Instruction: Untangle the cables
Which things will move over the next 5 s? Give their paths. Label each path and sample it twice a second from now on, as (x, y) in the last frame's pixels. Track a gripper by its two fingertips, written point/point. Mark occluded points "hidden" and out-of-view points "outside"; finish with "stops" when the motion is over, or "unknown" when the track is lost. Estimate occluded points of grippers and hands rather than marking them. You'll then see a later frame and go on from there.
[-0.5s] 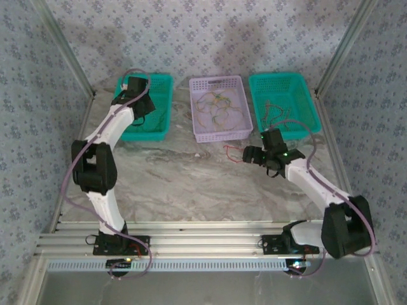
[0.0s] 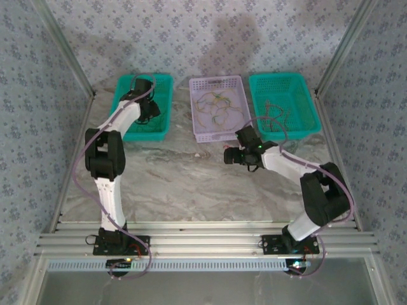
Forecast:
thin red cable: (242, 154) hidden hidden hidden hidden (249, 165) (249, 130) (265, 120) (281, 112) (277, 111) (274, 113)
robot's left gripper: (147, 116)/(154, 113) (145, 109)/(160, 102) (136, 108)/(158, 101) (122, 116)/(146, 108) (121, 121)/(145, 114) (119, 120)/(143, 113) (118, 120)/(143, 112) (119, 121)/(143, 113) (121, 122)/(145, 115) (124, 122)/(148, 116) (126, 122)/(151, 116)
robot's right gripper: (229, 157)/(247, 158) (223, 158)/(238, 156) (224, 156)/(235, 154) (226, 155)/(231, 155) (229, 155)/(229, 155) (230, 154)/(230, 154) (236, 142)/(236, 142) (257, 104)/(257, 104) (271, 85)/(272, 85) (268, 87)/(269, 87) (267, 92)/(267, 92)

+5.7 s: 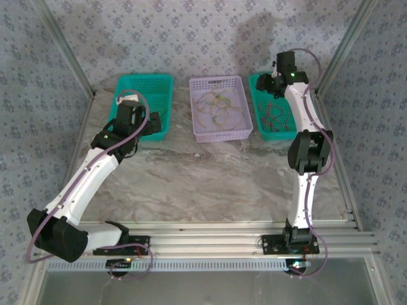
robot's left gripper: (127, 122)/(152, 117) (128, 123)/(153, 120) (126, 124)/(151, 121) (127, 124)/(153, 121) (128, 129)/(153, 126) (116, 134)/(141, 128) (107, 143)/(131, 135) (100, 158)/(124, 152) (105, 154)/(127, 149) (109, 148)/(132, 144) (110, 147)/(132, 143)
robot's right gripper: (260, 86)/(273, 90) (261, 75)/(285, 80) (274, 97)/(301, 101) (284, 142)/(307, 148) (286, 140)/(308, 147) (278, 142)/(300, 146) (272, 144)/(294, 145) stops

